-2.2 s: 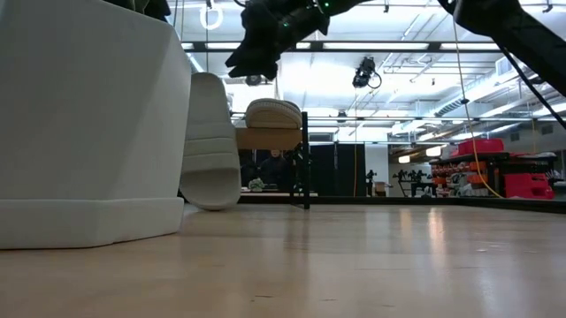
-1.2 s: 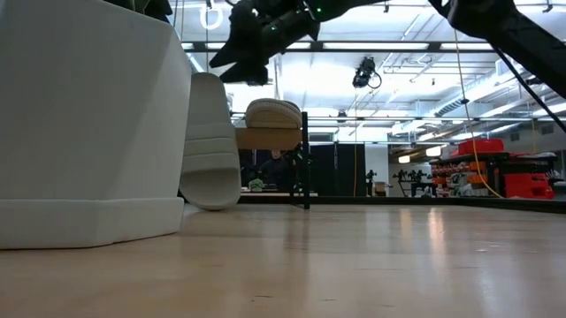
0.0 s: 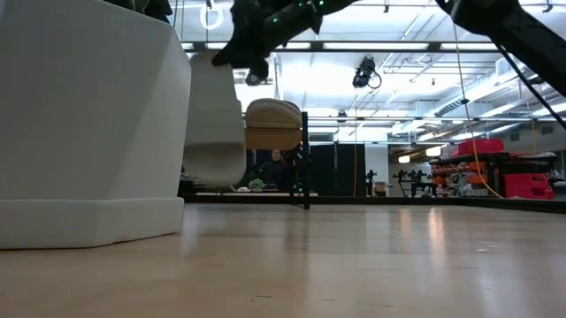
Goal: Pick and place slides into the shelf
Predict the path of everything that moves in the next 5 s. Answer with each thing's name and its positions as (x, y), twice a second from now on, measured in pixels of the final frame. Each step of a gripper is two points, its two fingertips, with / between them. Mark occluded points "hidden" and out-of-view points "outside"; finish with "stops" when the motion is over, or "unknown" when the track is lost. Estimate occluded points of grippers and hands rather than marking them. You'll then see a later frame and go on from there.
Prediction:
white slide sandal: (213, 119) (216, 95) (220, 94) (221, 104) (219, 109) (220, 107) (222, 106) (226, 109) (224, 109) stops
robot's right gripper: (215, 62)/(216, 65) (230, 48)/(232, 52) (239, 54)/(241, 57) (242, 79)/(243, 81) (241, 85)/(242, 87) (240, 81)/(242, 84) (245, 86)/(247, 87) (256, 112)/(258, 113) (259, 123)/(262, 124) (257, 123)/(267, 122) (251, 97)/(251, 98)

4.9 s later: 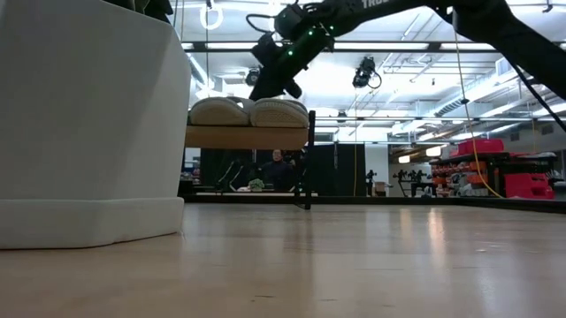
robot's left gripper: (172, 37)/(174, 22) (172, 37)/(174, 22) (198, 24)/(199, 11) (210, 30)/(211, 27) (207, 29)/(207, 28) (206, 44)/(206, 44) (181, 34)/(181, 34) (166, 34)/(166, 34) (151, 18)/(151, 17) (142, 19)/(142, 18) (145, 28)/(145, 27)
robot's right gripper: (251, 97)/(254, 100) (248, 99)/(248, 99) (260, 84)/(260, 84) (297, 38)/(297, 38) (342, 41)/(342, 41) (375, 37)/(375, 37) (373, 42)/(373, 42) (370, 47)/(370, 47) (368, 51)/(368, 51) stops

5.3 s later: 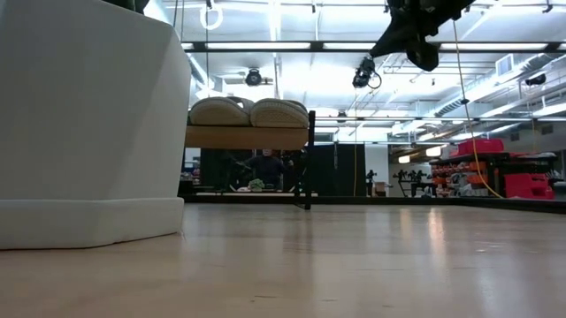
robot's left gripper: (151, 57)/(151, 56) (151, 84)/(151, 84) (152, 86)/(152, 86) (153, 84)/(152, 80) stops
robot's right gripper: (370, 55)/(370, 55) (378, 67)/(378, 67) (378, 67)/(378, 67) (404, 74)/(404, 74) (424, 54)/(424, 54) (431, 50)/(431, 50) (434, 37)/(434, 37) (433, 53)/(433, 53) (438, 72)/(438, 72) (445, 52)/(445, 52) (452, 63)/(452, 63)

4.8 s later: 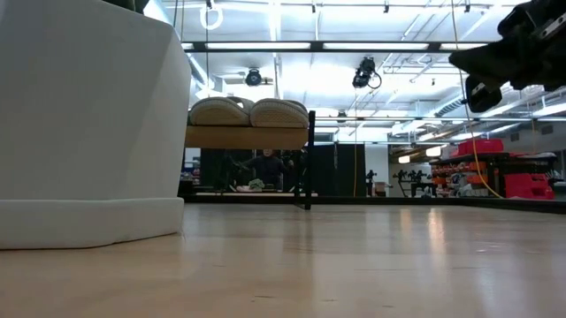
robot's right gripper: (451, 57)/(451, 57) (453, 72)/(453, 72) (452, 82)/(451, 82) stops

